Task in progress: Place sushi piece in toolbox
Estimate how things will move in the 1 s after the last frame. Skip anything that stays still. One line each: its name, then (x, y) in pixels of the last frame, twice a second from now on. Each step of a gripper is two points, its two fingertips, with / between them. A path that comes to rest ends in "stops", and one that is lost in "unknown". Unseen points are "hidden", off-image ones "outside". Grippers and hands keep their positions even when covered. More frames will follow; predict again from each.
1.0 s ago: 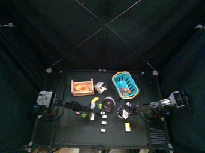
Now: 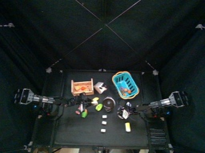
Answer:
white sushi piece: (95, 103) (89, 89) hidden
left gripper: (95, 102)/(95, 104) (89, 88)/(90, 90) (87, 84)/(88, 87)

